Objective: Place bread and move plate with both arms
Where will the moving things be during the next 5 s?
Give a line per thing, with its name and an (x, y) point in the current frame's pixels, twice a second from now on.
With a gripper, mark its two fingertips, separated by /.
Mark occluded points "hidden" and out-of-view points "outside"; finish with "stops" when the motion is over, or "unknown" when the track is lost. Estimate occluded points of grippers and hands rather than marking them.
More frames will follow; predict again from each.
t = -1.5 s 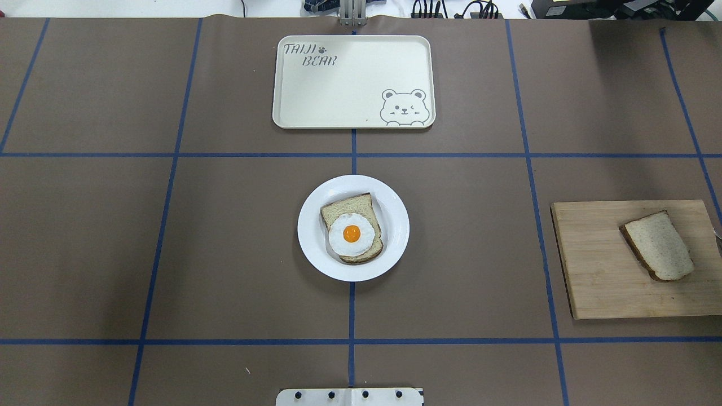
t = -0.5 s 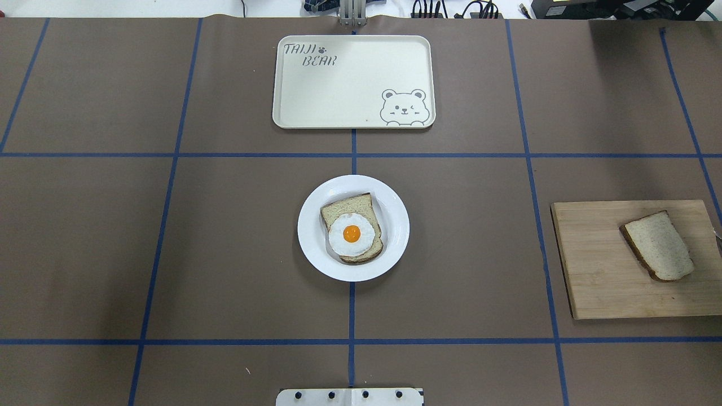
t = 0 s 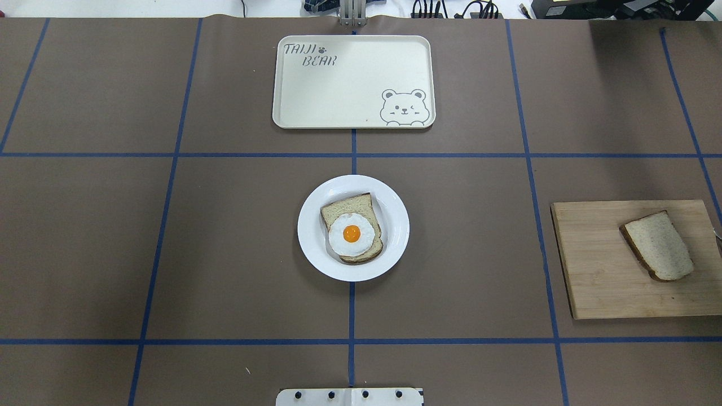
plain bread slice: (658, 245) (658, 245) (658, 245) (658, 245) (658, 245) (658, 245) (659, 245) (655, 243) (618, 225) (563, 195) (472, 200)
robot's right gripper: outside outside (702, 167)/outside (675, 202)/(705, 196) (660, 224)/(685, 221) (660, 228)/(684, 224) (663, 228)/(677, 227) (667, 227)/(669, 226) (659, 216)/(661, 215) (608, 173)/(609, 174) (470, 169)/(471, 169)

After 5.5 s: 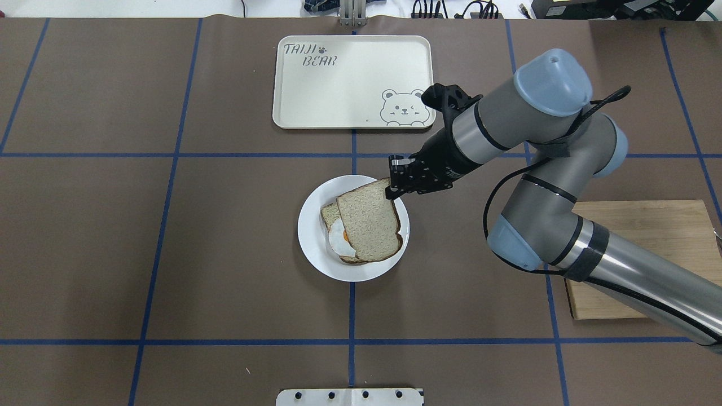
plain bread slice: (369, 220) (355, 224) (348, 227) (349, 225) (354, 225) stops
robot's left gripper: outside outside outside outside outside outside outside (127, 176)/(162, 160) (240, 217)/(270, 195) (278, 244)/(303, 219) (289, 253)/(312, 230)
robot's right gripper: (387, 194)/(388, 195) (371, 199)/(372, 199) (361, 201)/(362, 201) (362, 199)/(363, 199) (371, 199)/(372, 199) (362, 193)/(381, 194) (416, 162)/(451, 166) (512, 136)/(547, 135) (564, 128)/(599, 124) (573, 127)/(609, 122) (575, 128)/(610, 123)

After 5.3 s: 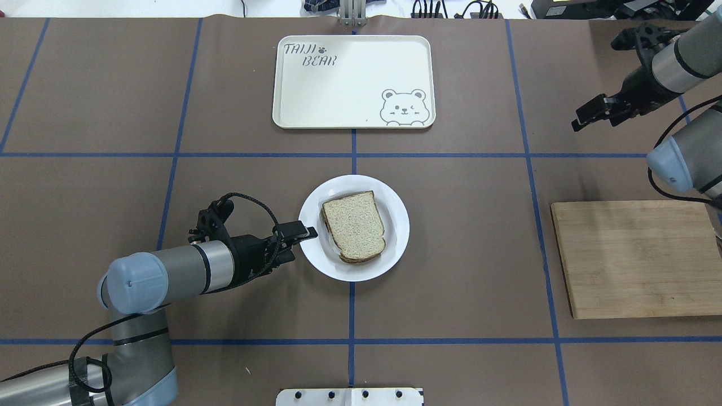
plain bread slice: (354, 227) (354, 227) (355, 227) (358, 225) (362, 223) (363, 193) (362, 143) (361, 93) (358, 71) stops
white round plate: (353, 228) (353, 228) (353, 228) (356, 227) (358, 227) (358, 196) (356, 145) (353, 95) (349, 74) stops
bread slice with fried egg: (352, 229) (352, 229) (352, 229) (355, 228) (357, 227) (357, 197) (354, 149) (352, 100) (348, 79) stops
robot's left gripper: (295, 254)/(315, 232) (303, 252)/(321, 233) (312, 253)/(327, 238) (317, 253)/(327, 243) (324, 250)/(326, 248) (329, 244)/(330, 243) (321, 187)/(322, 186) (328, 115)/(328, 113) (326, 96)/(326, 94) (330, 99)/(330, 97) (333, 99)/(334, 96)

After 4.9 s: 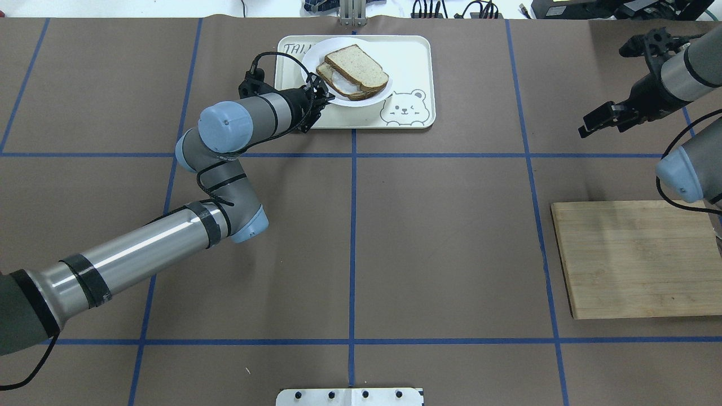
robot's left gripper: (333, 99)/(333, 97) (319, 121)/(324, 100) (293, 138)/(298, 115) (221, 138)/(237, 113) (104, 85)/(140, 77) (10, 58)/(59, 67) outside outside outside outside outside
robot's right gripper: (582, 134)/(618, 129) (581, 133)/(617, 128) (593, 121)/(630, 116) (639, 89)/(682, 86) (655, 91)/(701, 87) (670, 92)/(717, 87) (699, 97)/outside (701, 116)/outside (713, 133)/outside (718, 143)/outside (716, 144)/outside

